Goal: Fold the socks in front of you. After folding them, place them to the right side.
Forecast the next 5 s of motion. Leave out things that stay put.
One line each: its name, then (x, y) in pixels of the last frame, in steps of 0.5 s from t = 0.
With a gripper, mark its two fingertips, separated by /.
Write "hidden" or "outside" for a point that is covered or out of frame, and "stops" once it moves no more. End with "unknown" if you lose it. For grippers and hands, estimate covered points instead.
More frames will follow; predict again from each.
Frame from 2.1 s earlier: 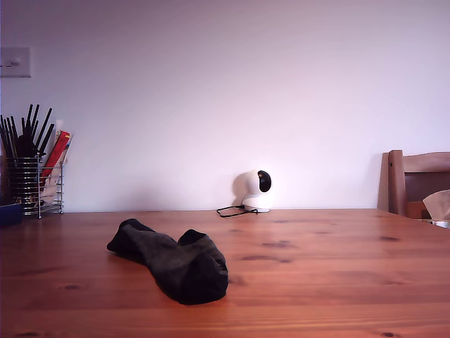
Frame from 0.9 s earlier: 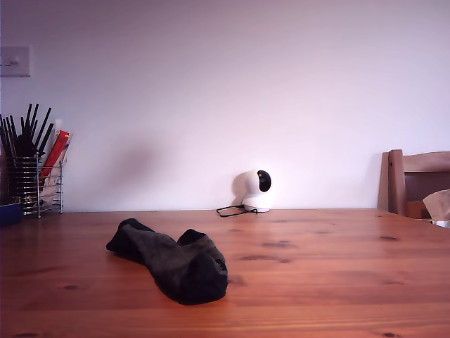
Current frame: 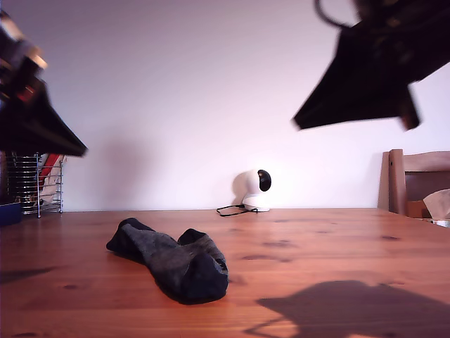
dark gray sock: (174, 261) (174, 261) (174, 261) (174, 261) (173, 261) (170, 262) (168, 263) (188, 274) (234, 285) (300, 278) (295, 264)
robot's left gripper: (89, 157)/(90, 157) (133, 192)/(133, 192) (138, 225)/(138, 225) (137, 226)/(137, 226) (141, 226)/(141, 226) (144, 226)/(144, 226) (143, 227)/(143, 227) (153, 224)/(153, 224) (171, 245)/(171, 245) (203, 261)/(203, 261) (212, 286)/(212, 286)
robot's right gripper: (287, 128)/(288, 129) (252, 156)/(253, 157) (217, 189)/(230, 199) (204, 255)/(226, 266) (203, 272)/(231, 283) (188, 271)/(217, 285) (192, 292)/(198, 295) (225, 316)/(227, 317) (342, 322)/(343, 322) (422, 274)/(424, 274) (449, 243)/outside

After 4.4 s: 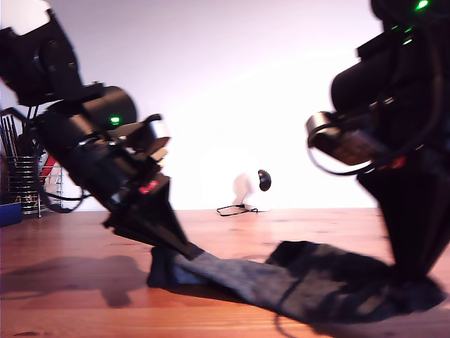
dark gray sock: (301, 281) (296, 267) (292, 254) (300, 246) (289, 263) (279, 266) (275, 266) (270, 265) (261, 264) (283, 268) (277, 267)
robot's left gripper: (197, 256)/(197, 256) (211, 286)/(211, 286) (218, 286)/(218, 286) (251, 291)/(251, 291) (266, 287)/(266, 286) (270, 292)/(270, 291) (254, 247)/(254, 247) (219, 257)/(219, 257) (216, 285)/(216, 285) (244, 285)/(244, 285) (273, 283)/(273, 283)
robot's right gripper: (413, 283)/(414, 284) (447, 244)/(448, 244) (390, 181)/(391, 181) (333, 155)/(334, 156) (291, 194)/(292, 195) (261, 205)/(262, 206) (259, 205)/(261, 206) (257, 204)/(258, 205) (247, 203)/(248, 204) (269, 213)/(271, 213) (272, 213)/(274, 213)

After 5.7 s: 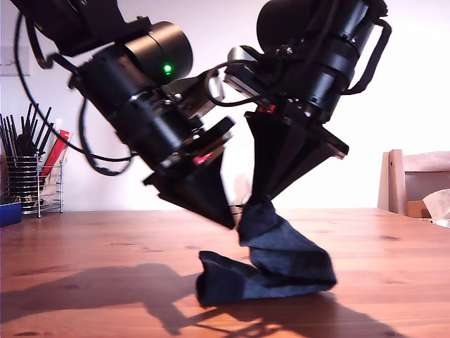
dark gray sock: (269, 265) (260, 270) (250, 275) (240, 280) (240, 280) (242, 269) (246, 242) (232, 231) (205, 247) (196, 262) (182, 263)
robot's left gripper: (237, 225)/(237, 225) (183, 248)/(183, 248) (180, 184)/(183, 182) (192, 224)/(218, 206) (210, 268)/(248, 253) (227, 291)/(270, 279) (259, 258)/(263, 256) (215, 192)/(216, 192) (192, 240)/(194, 239) (171, 268)/(173, 267) (157, 270)/(158, 269)
robot's right gripper: (255, 206)/(256, 206) (239, 197)/(241, 198) (209, 181)/(224, 189) (270, 197)/(284, 201) (278, 196)/(292, 200) (276, 195)/(290, 199) (276, 195)/(289, 198) (277, 195)/(290, 199) (255, 189)/(269, 193) (228, 190)/(240, 194) (216, 241)/(216, 242)

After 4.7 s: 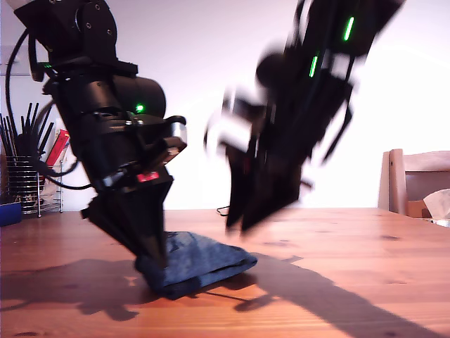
dark gray sock: (191, 263) (176, 263) (176, 264) (176, 265) (176, 265) (169, 263) (146, 266) (143, 275) (141, 279) (146, 283) (144, 290)
robot's left gripper: (159, 271)/(161, 271) (156, 271)/(157, 270) (154, 271)/(156, 271) (152, 272)/(154, 271) (151, 273)/(152, 272) (137, 261)/(139, 259) (93, 287)/(95, 286) (81, 298)/(111, 266) (86, 296)/(117, 270) (133, 296)/(141, 289) (135, 307)/(137, 306)
robot's right gripper: (226, 246)/(236, 248) (207, 239)/(208, 239) (215, 225)/(219, 227) (204, 216)/(207, 217) (190, 261)/(191, 261) (188, 268)/(188, 269) (187, 266)/(187, 266) (189, 266)/(189, 266) (189, 266)/(189, 266) (182, 268)/(183, 268) (162, 236)/(162, 237)

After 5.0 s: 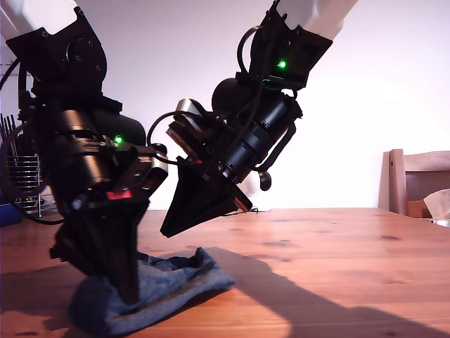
dark gray sock: (144, 290) (133, 297) (149, 283) (161, 278) (167, 276) (166, 277) (165, 278) (175, 265) (185, 253) (192, 254) (195, 262)
robot's left gripper: (134, 307)/(135, 306) (105, 328)/(106, 328) (117, 299)/(117, 299) (137, 289)/(137, 290) (142, 291)/(142, 291) (140, 290)/(140, 291) (131, 286)/(130, 287) (139, 246)/(138, 246) (170, 226)/(170, 227) (180, 240)/(180, 240) (191, 250)/(191, 250)
robot's right gripper: (161, 236)/(162, 236) (147, 234)/(148, 235) (218, 239)/(218, 239) (209, 229)/(210, 230) (198, 244)/(199, 244) (196, 273)/(197, 273) (198, 274)/(198, 274) (197, 274)/(197, 274) (197, 274)/(197, 274) (200, 274)/(200, 274) (201, 274)/(201, 274)

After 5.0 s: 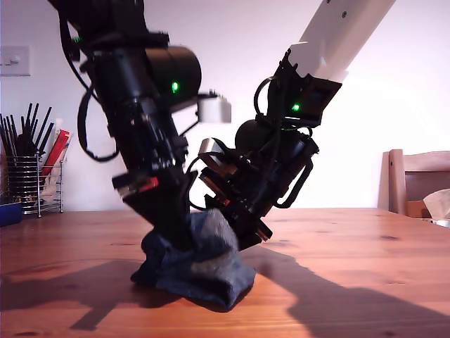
dark gray sock: (195, 262) (194, 270) (200, 271) (199, 267) (198, 263) (196, 260) (194, 260) (193, 261) (193, 261) (193, 260) (197, 265)
robot's left gripper: (191, 248)/(191, 248) (179, 273)/(179, 273) (187, 273)/(187, 274) (187, 268)/(186, 269) (188, 267)/(188, 268) (183, 265)/(182, 266) (182, 265)/(181, 266) (179, 265)/(178, 266) stops
robot's right gripper: (201, 274)/(201, 274) (206, 275)/(207, 275) (226, 273)/(230, 275) (246, 259)/(253, 266) (217, 245)/(223, 253) (212, 245)/(219, 255) (217, 241)/(230, 257) (203, 243)/(217, 253) (206, 248)/(218, 257) (215, 252)/(222, 259) (224, 258)/(225, 259)

